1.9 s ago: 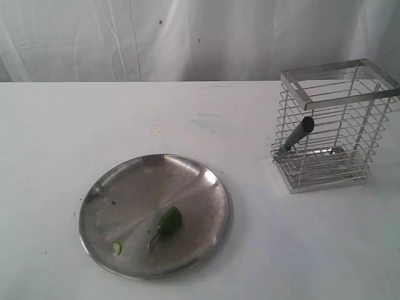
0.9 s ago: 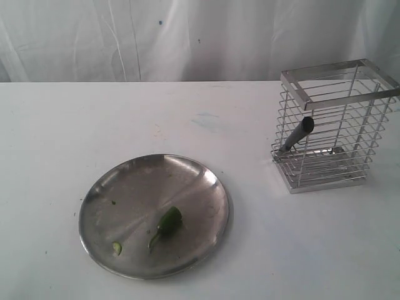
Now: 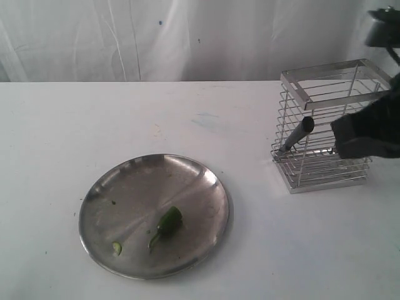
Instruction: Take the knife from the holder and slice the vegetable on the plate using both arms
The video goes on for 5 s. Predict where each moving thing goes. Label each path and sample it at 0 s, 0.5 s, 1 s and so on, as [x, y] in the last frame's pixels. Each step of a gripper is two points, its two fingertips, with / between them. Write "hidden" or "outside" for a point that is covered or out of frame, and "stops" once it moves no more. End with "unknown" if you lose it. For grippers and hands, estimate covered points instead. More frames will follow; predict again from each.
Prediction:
black knife: [294, 138] [294, 138] [294, 138] [294, 138] [291, 122] [312, 80] [298, 69] [269, 174] [220, 203] [222, 218] [276, 176]
green pepper: [168, 224] [168, 224] [168, 224] [168, 224] [168, 224] [168, 224] [168, 224] [168, 224] [168, 224] [172, 222] [198, 205]
wire knife holder: [331, 127] [331, 127] [331, 127] [331, 127] [321, 122] [319, 121] stops
right gripper: [339, 152]/[333, 128] [327, 114]/[319, 95] [289, 133]/[284, 99] [289, 130]/[275, 101] [299, 105]/[281, 73] [338, 53]/[329, 33] [342, 45]/[340, 33] [303, 176]/[305, 162] [254, 196]/[257, 187] [256, 207]/[259, 198] [316, 169]/[319, 156]

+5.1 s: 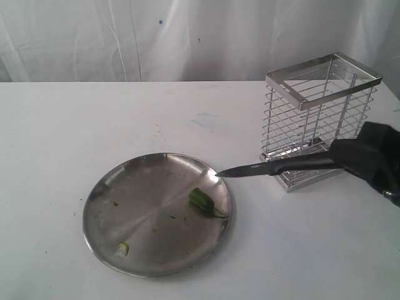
black knife: [289, 165] [295, 139] [256, 141] [219, 173] [204, 212] [196, 235] stops
right gripper: [330, 159]/[333, 145] [343, 152]/[349, 137] [304, 158]/[310, 143] [262, 189]/[269, 173] [243, 228]/[250, 213] [230, 252]/[237, 239] [228, 250]/[240, 248] [237, 234]/[264, 262] [266, 229]/[291, 238] [295, 273]/[324, 273] [251, 188]/[268, 223]

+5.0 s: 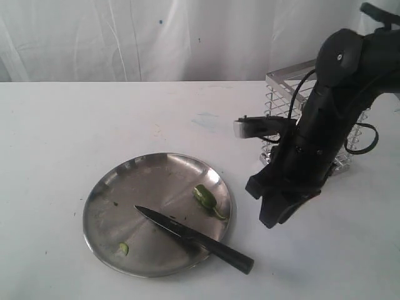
black knife: [196, 238] [196, 238] [196, 238] [196, 238] [195, 238] [195, 238] [194, 238] [193, 217] [191, 192] [214, 173] [236, 154]
right gripper: [251, 188]/[268, 223] [245, 217]/[268, 222] [232, 239]/[257, 235] [224, 253]/[247, 253] [221, 259]/[243, 260] [218, 262]/[239, 263] [214, 264]/[236, 266] [217, 249]/[236, 250] [223, 228]/[236, 229] [245, 216]/[255, 210] [267, 203]/[275, 191]

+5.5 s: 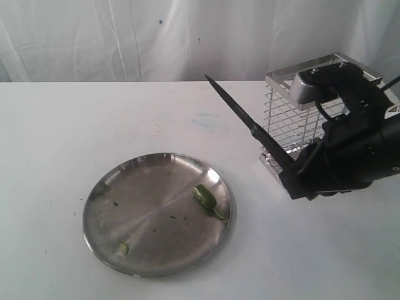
black knife: [259, 134] [284, 116] [290, 116] [291, 117] [292, 119] [294, 121] [296, 117] [299, 112] [298, 116] [298, 118] [283, 128]
green pepper: [206, 199] [206, 199] [206, 199] [207, 199] [207, 199] [208, 200] [188, 193] [163, 183] [160, 188] [161, 199] [162, 203]
left gripper: outside [153, 208]/[163, 191] [214, 188]/[234, 178] [211, 171]/[239, 163] [203, 188]/[235, 182] [194, 206]/[231, 201] [181, 205]/[204, 197] [165, 200]/[172, 187] [159, 209]/[163, 192] [162, 216]/[166, 200] [147, 186]/[151, 174]
right gripper: [289, 191]/[294, 172] [292, 164]/[310, 150] [294, 164]/[313, 150] [296, 166]/[314, 151] [299, 168]/[317, 154] [302, 171]/[321, 156] [305, 170]/[324, 154] [309, 168]/[327, 151] [307, 171]/[325, 154] [307, 172]/[325, 156] [292, 178]/[309, 165]

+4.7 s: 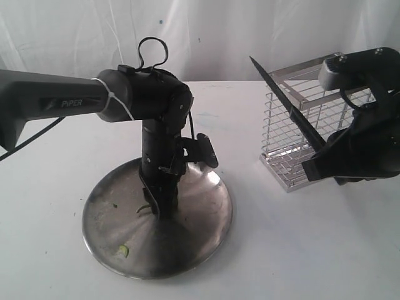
black knife: [298, 119] [274, 134] [250, 149] [219, 181] [197, 208] [189, 217] [189, 218] [188, 219] [194, 225] [202, 232] [210, 239]
green pepper: [162, 203] [162, 203] [163, 204] [163, 204] [163, 204] [163, 204] [163, 204] [163, 204] [165, 207] [167, 211] [169, 216]
left gripper: [164, 219]/[167, 204] [136, 164]/[140, 153] [109, 109]/[113, 103] [120, 80]/[123, 73] [154, 103]/[154, 96] [163, 140]/[163, 133] [169, 159]/[169, 152] [175, 178]/[175, 171] [175, 185]/[175, 179] [174, 189]/[174, 183] [173, 194]/[173, 187]
right gripper: [307, 173]/[325, 156] [282, 180]/[299, 171] [256, 188]/[273, 185] [205, 220]/[231, 218] [168, 247]/[204, 242] [159, 253]/[197, 249] [158, 255]/[196, 251] [158, 256]/[196, 252] [164, 267]/[203, 259] [173, 279]/[213, 268] [182, 291]/[222, 276]

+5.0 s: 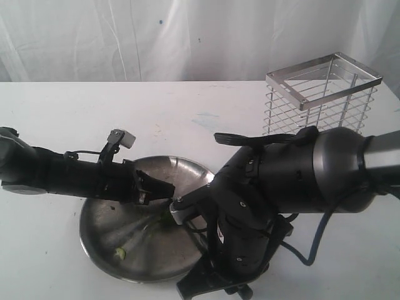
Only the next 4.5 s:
black knife: [210, 239] [211, 240] [212, 239] [215, 239] [216, 238] [217, 239] [217, 240] [217, 240] [242, 242] [253, 212]
green pepper: [169, 216] [171, 217] [171, 218] [174, 219] [176, 219] [178, 220] [180, 220] [181, 220] [188, 223] [194, 220]
round steel plate: [154, 219] [154, 219] [154, 219] [155, 219] [156, 219] [158, 219] [160, 219] [160, 219] [169, 224] [169, 224]
small pepper slice: [121, 253] [121, 253] [121, 253] [121, 254] [122, 254] [124, 254] [125, 254] [126, 254] [139, 262] [139, 262]
left gripper: [173, 194]/[173, 187] [181, 194]/[182, 188] [178, 208]/[190, 193] [177, 210]/[191, 194] [174, 205]/[192, 189] [171, 212]/[189, 195] [170, 217]/[188, 199] [168, 214]/[192, 196] [168, 221]/[194, 202] [158, 212]/[196, 189]
right gripper: [182, 291]/[222, 276] [183, 292]/[223, 277] [186, 292]/[226, 277] [191, 293]/[230, 276] [193, 293]/[232, 276] [194, 294]/[233, 277] [194, 294]/[234, 277] [194, 294]/[234, 277] [224, 298]/[266, 276] [236, 277]/[278, 249]

